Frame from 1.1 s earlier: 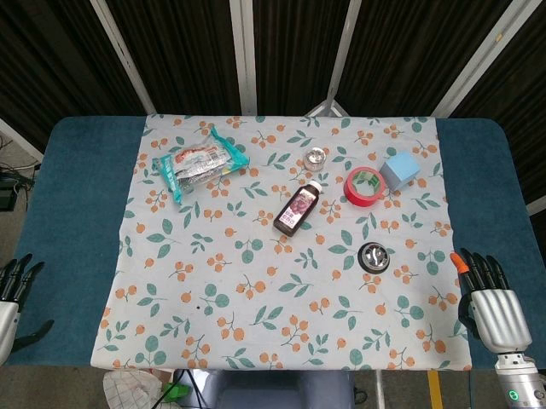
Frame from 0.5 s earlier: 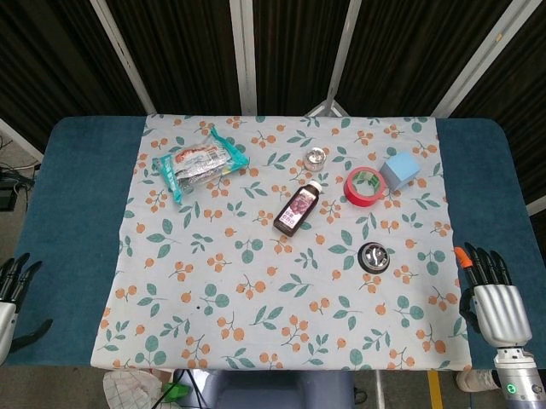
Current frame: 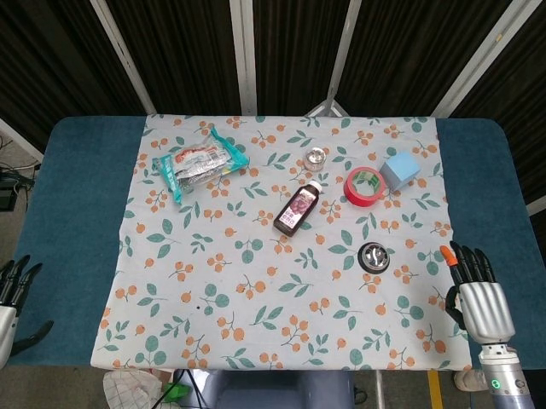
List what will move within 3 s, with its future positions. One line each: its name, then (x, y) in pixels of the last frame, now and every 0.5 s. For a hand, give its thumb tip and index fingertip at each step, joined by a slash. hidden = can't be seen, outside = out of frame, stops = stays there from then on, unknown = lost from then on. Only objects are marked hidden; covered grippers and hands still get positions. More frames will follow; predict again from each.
right robot hand: (453, 288)/(443, 248) (409, 268)/(395, 228) (387, 262)/(374, 228) (374, 259)/(361, 226) (363, 259)/(351, 228) (377, 258)/(363, 224) (405, 259)/(389, 218)

